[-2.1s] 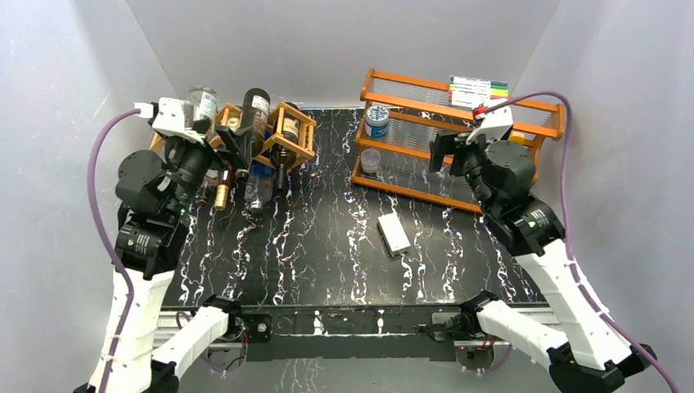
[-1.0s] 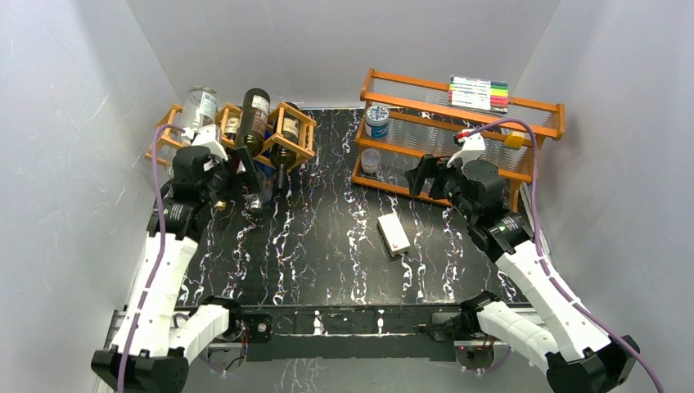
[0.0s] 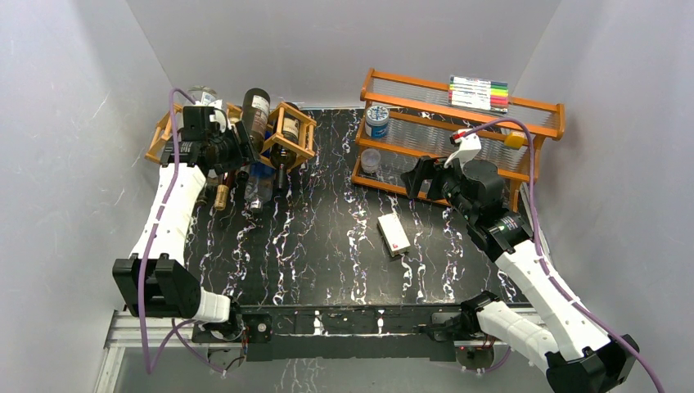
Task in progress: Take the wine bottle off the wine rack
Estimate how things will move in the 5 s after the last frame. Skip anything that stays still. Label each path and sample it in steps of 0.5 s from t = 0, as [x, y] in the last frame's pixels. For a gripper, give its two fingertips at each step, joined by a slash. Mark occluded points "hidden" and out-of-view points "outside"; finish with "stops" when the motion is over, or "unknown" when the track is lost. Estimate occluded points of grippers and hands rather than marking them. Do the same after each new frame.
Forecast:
dark wine bottle with brown label: [252, 125] [252, 125] [252, 127] [249, 120] [261, 110] [306, 145] [311, 186] [310, 212] [308, 218] [309, 220] [332, 212]
robot's left gripper: [242, 165]/[259, 159] [249, 167]/[259, 163] [251, 167]/[258, 164] [251, 159]/[257, 155] [264, 151]/[268, 148] [302, 208]/[307, 206] [299, 233]/[304, 231] [296, 243]/[302, 241] [295, 246]/[300, 244] [285, 241]/[304, 236] [276, 216]/[300, 210]
robot's right gripper: [403, 174]/[433, 171] [403, 175]/[433, 173] [403, 175]/[433, 173] [401, 170]/[431, 168] [391, 178]/[419, 172] [364, 198]/[385, 175] [334, 222]/[335, 187] [317, 227]/[309, 195] [304, 232]/[296, 200] [304, 235]/[301, 205] [315, 223]/[324, 193]

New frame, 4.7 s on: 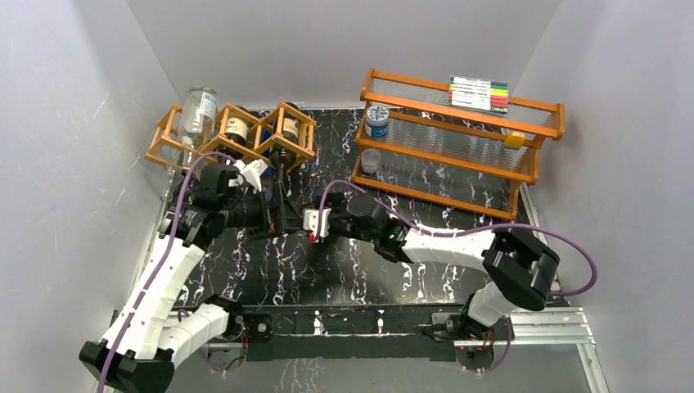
dark wine bottle with brown label: [321, 217] [338, 210] [377, 203] [404, 198] [397, 191] stops
small white box: hidden [396, 236] [406, 238] [414, 240] stops
robot's left gripper: [284, 232]/[307, 225] [257, 200]/[283, 194] [258, 205]/[284, 199] [262, 209]/[288, 201] [263, 208]/[289, 201] [264, 207]/[290, 200] [264, 209]/[290, 202] [249, 187]/[281, 180] [182, 164]/[217, 153] [171, 181]/[196, 173] [184, 168]/[204, 162]
robot's right gripper: [308, 228]/[312, 197] [327, 216]/[344, 191] [359, 206]/[382, 189] [392, 192]/[419, 181] [379, 186]/[404, 176] [379, 182]/[404, 173] [382, 178]/[411, 168] [397, 201]/[426, 192] [387, 218]/[411, 205] [381, 225]/[402, 211] [377, 228]/[398, 212]

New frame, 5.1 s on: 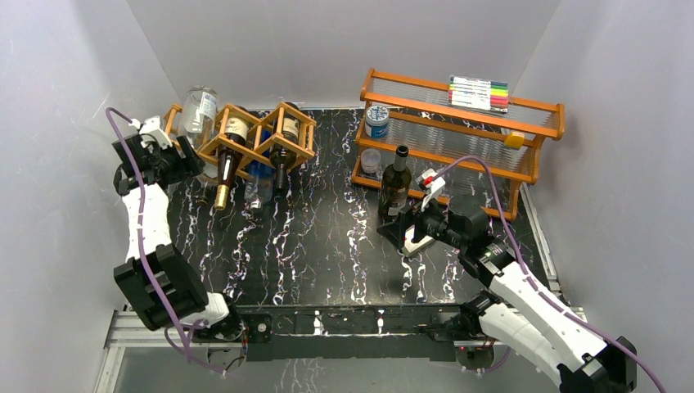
robot's left gripper: [183, 168]/[203, 162] [191, 166]/[205, 161] [197, 160]/[204, 158] [198, 158]/[204, 155] [203, 156]/[207, 150] [204, 155]/[206, 149] [210, 177]/[218, 168] [191, 175]/[212, 160] [189, 166]/[205, 155] [198, 154]/[208, 147] [203, 154]/[209, 148]

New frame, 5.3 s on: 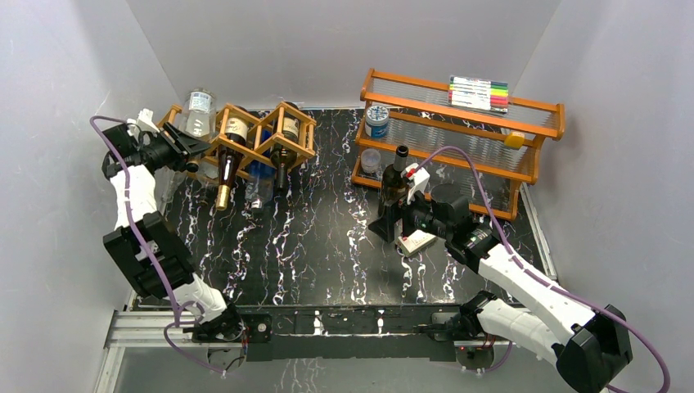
clear glass bottle: [197, 124] [194, 125] [191, 123] [199, 111] [236, 105] [292, 149] [309, 196] [305, 215] [305, 221] [307, 222] [311, 219]
robot's left gripper: [206, 152]/[210, 145] [206, 151]/[209, 142] [204, 147]/[207, 138] [203, 140]/[205, 132] [244, 138]/[247, 132] [292, 187]/[295, 183] [296, 229]/[302, 226] [293, 245]/[300, 241] [294, 249]/[303, 245] [296, 243]/[307, 240] [303, 232]/[317, 227]
robot's right gripper: [369, 225]/[390, 210] [369, 225]/[391, 210] [369, 225]/[391, 210] [369, 223]/[391, 209] [372, 217]/[395, 203] [376, 208]/[401, 192] [353, 222]/[372, 196] [317, 240]/[321, 205] [302, 244]/[300, 210] [301, 242]/[302, 209] [298, 232]/[306, 199]

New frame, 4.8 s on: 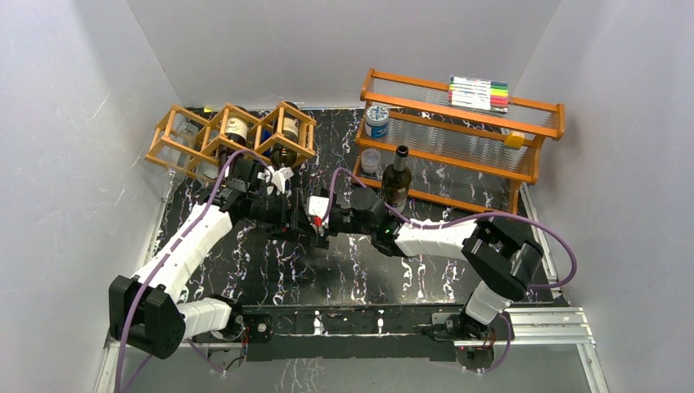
clear glass bottle: [309, 221] [313, 216] [317, 209] [317, 206] [318, 205] [319, 204] [327, 202] [349, 198] [361, 197] stops
robot's left gripper: [301, 238]/[315, 234] [304, 224]/[319, 220] [314, 200]/[330, 196] [302, 184]/[323, 183] [228, 164]/[264, 162] [222, 188]/[256, 184] [226, 190]/[260, 185] [232, 192]/[265, 188] [235, 194]/[268, 191] [240, 195]/[272, 192] [263, 202]/[293, 199]
robot's right gripper: [298, 237]/[303, 203] [298, 225]/[309, 194] [304, 211]/[322, 183] [310, 207]/[330, 182] [303, 178]/[328, 163] [306, 176]/[321, 168] [326, 172]/[338, 168] [352, 165]/[365, 163] [352, 168]/[371, 164] [338, 157]/[371, 146] [344, 157]/[376, 142]

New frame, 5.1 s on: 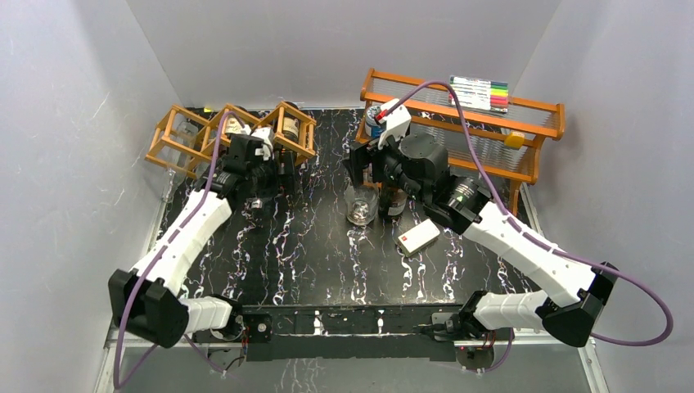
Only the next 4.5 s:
green wine bottle with cream label: [286, 142] [286, 142] [286, 142] [286, 141] [285, 148] [282, 161] [279, 174] [276, 183] [276, 200] [276, 222]
robot's left gripper: [270, 189]/[299, 187] [274, 175]/[295, 174] [278, 167]/[293, 167] [281, 171]/[290, 171] [279, 176]/[287, 176] [276, 189]/[283, 188] [273, 208]/[280, 207] [271, 218]/[278, 216] [271, 234]/[278, 232] [268, 256]/[275, 254]
robot's right gripper: [345, 160]/[377, 144] [362, 158]/[396, 141] [366, 157]/[400, 141] [366, 157]/[400, 141] [368, 157]/[402, 141] [366, 160]/[400, 143] [359, 160]/[393, 142] [356, 160]/[389, 141] [348, 164]/[378, 141] [302, 215]/[311, 179]

